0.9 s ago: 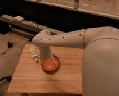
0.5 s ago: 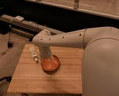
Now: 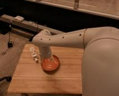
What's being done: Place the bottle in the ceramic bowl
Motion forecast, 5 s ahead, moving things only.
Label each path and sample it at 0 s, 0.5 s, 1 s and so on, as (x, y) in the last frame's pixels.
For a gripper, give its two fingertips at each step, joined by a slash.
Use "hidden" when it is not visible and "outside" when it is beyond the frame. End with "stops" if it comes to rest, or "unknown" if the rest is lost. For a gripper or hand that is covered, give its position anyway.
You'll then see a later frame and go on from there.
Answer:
robot's right gripper: (42, 63)/(54, 62) (42, 63)/(54, 62) (42, 63)/(54, 62) (42, 63)/(54, 62) (41, 61)/(52, 59) (34, 56)/(45, 54) (32, 56)/(42, 52) (31, 55)/(39, 51) (29, 56)/(38, 52) (30, 58)/(38, 54) (33, 58)/(38, 56)

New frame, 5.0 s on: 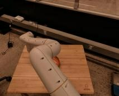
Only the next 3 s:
small clear bottle with white label: hidden hidden (44, 56) (50, 59) (50, 59) (49, 61) (50, 61)
robot's right gripper: (33, 58)/(38, 56) (36, 55)/(37, 55) (44, 58)/(45, 57) (47, 61)/(53, 59) (44, 62)/(56, 59) stops

